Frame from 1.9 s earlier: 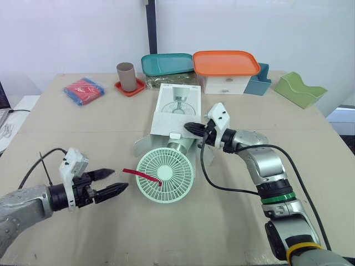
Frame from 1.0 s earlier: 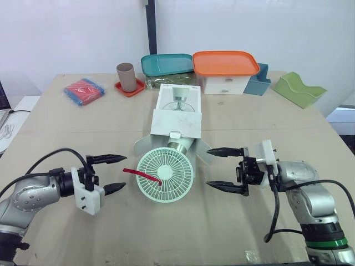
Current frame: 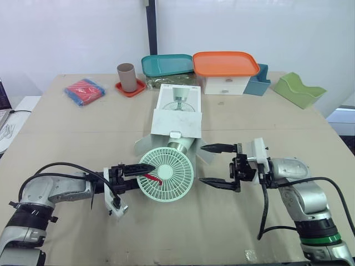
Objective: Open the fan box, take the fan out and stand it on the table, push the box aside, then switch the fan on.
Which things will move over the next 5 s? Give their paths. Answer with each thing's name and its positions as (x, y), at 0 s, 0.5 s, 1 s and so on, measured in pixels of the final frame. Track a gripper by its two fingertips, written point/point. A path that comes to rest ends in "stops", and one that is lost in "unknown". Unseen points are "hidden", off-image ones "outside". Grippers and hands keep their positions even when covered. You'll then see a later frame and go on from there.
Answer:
mint green desk fan: (169, 166) (170, 165) (171, 166) (169, 164) (155, 144) (129, 119) (91, 103) (74, 99) (87, 101) stops
white cardboard fan box: (175, 126) (175, 126) (175, 126) (175, 126) (174, 123) (171, 116) (169, 114) stops
left gripper: (155, 168)/(148, 182) (156, 168)/(150, 180) (156, 169)/(150, 182) (150, 165)/(149, 183) (133, 146)/(144, 160) (103, 128)/(125, 131) (64, 113)/(91, 112) (46, 107)/(74, 106) (58, 103)/(82, 102) (60, 104)/(83, 103) (64, 105)/(91, 104)
right gripper: (200, 147)/(198, 179) (199, 147)/(198, 178) (201, 143)/(198, 174) (203, 138)/(199, 167) (201, 136)/(196, 166) (197, 136)/(194, 165) (194, 133)/(190, 162) (192, 131)/(188, 160) (191, 132)/(186, 160) (192, 133)/(187, 161) (192, 135)/(187, 162)

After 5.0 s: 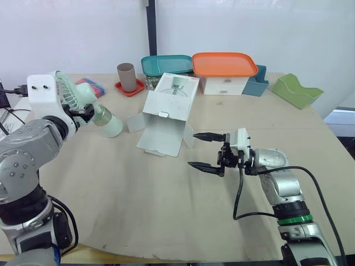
mint green desk fan: (87, 104) (87, 102) (88, 101) (90, 101) (94, 100) (94, 100) (94, 100) (92, 101) stops
left gripper: (64, 105)/(91, 104) (63, 100)/(89, 100) (63, 94)/(88, 92) (62, 86)/(87, 84) (65, 77)/(93, 75) (95, 86)/(123, 98) (132, 150)/(147, 170) (132, 153)/(147, 173) (132, 157)/(148, 176) (134, 156)/(150, 175) (136, 156)/(153, 175)
right gripper: (192, 135)/(187, 162) (192, 134)/(186, 161) (192, 134)/(186, 161) (192, 134)/(186, 161) (191, 134)/(185, 161) (193, 130)/(184, 155) (193, 126)/(177, 144) (188, 125)/(174, 138) (183, 123)/(171, 132) (181, 121)/(173, 126) (182, 119)/(180, 121)

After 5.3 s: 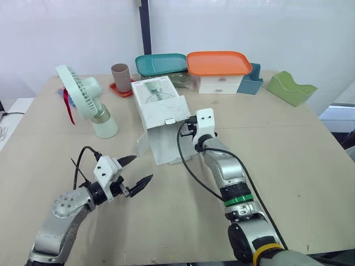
white cardboard fan box: (164, 120) (205, 126) (246, 133) (253, 135) (252, 134) (250, 134) (255, 134) stops
left gripper: (137, 156)/(153, 174) (139, 157)/(155, 175) (142, 157)/(157, 177) (148, 161)/(162, 182) (155, 166)/(167, 189) (162, 170)/(171, 196) (143, 158)/(158, 176) (95, 143)/(123, 148) (70, 130)/(102, 124) (67, 120)/(99, 114) (69, 113)/(100, 107)
right gripper: (184, 119)/(181, 121) (226, 131)/(224, 133) (269, 143)/(267, 146) (275, 154)/(273, 164) (272, 165)/(269, 184) (269, 176)/(265, 204) (214, 160)/(209, 189) (187, 148)/(183, 176) (187, 135)/(181, 160) (192, 120)/(181, 143) (190, 120)/(179, 143)

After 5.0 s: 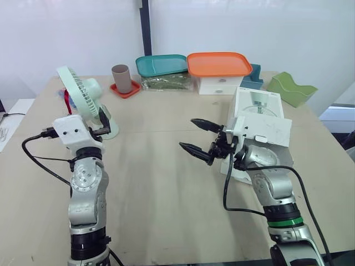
mint green desk fan: (90, 101) (90, 101) (90, 101) (90, 101) (100, 101) (115, 103) (152, 117) (182, 128) stops
left gripper: (69, 113)/(100, 107) (70, 110)/(100, 104) (71, 106)/(99, 101) (72, 103)/(99, 98) (80, 103)/(105, 100) (94, 105)/(116, 105) (132, 115)/(150, 121) (163, 123)/(177, 134) (164, 122)/(179, 132) stops
right gripper: (190, 120)/(179, 143) (191, 121)/(179, 144) (191, 122)/(179, 144) (191, 122)/(179, 145) (191, 122)/(179, 145) (191, 124)/(179, 146) (194, 129)/(181, 150) (196, 133)/(182, 150) (192, 134)/(181, 142) (191, 135)/(181, 142) (191, 135)/(186, 140)

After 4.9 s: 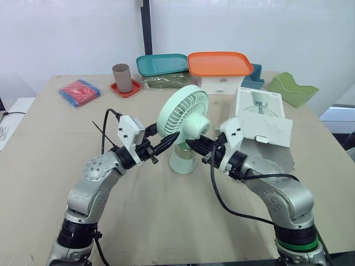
mint green desk fan: (183, 127) (183, 127) (182, 129) (180, 144) (176, 163) (174, 165) (172, 167) (172, 167) (172, 167) (172, 164) (172, 158)
left gripper: (165, 122)/(180, 132) (164, 122)/(180, 134) (143, 130)/(158, 145) (137, 147)/(149, 164) (142, 167)/(151, 183) (154, 177)/(159, 185) (164, 185)/(165, 187) (165, 186)/(165, 189) (165, 186)/(166, 189) (160, 184)/(161, 187) (151, 182)/(152, 185)
right gripper: (191, 135)/(186, 140) (190, 136)/(185, 141) (189, 138)/(185, 143) (187, 149)/(183, 158) (183, 163)/(180, 176) (181, 166)/(178, 178) (179, 167)/(176, 180) (179, 167)/(176, 180) (179, 167)/(177, 180) (179, 164)/(177, 176) (179, 159)/(177, 170)

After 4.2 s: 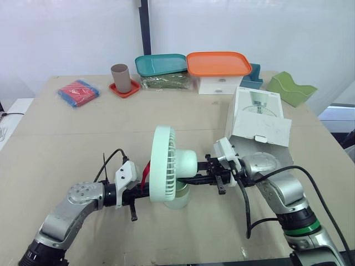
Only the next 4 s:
mint green desk fan: (172, 167) (172, 161) (172, 156) (171, 150) (168, 128) (167, 135) (166, 136) (169, 136) (171, 136)
left gripper: (165, 185)/(166, 188) (156, 183)/(157, 186) (148, 182)/(148, 184) (139, 180)/(140, 182) (141, 174)/(142, 177) (145, 173)/(146, 175) (144, 171)/(147, 175) (136, 163)/(147, 175) (130, 157)/(146, 175)
right gripper: (179, 167)/(177, 180) (179, 162)/(177, 174) (179, 157)/(177, 168) (179, 151)/(176, 162) (175, 132)/(173, 142) (174, 136)/(172, 146) (176, 134)/(175, 152) (194, 141)/(191, 164) (208, 147)/(204, 173)

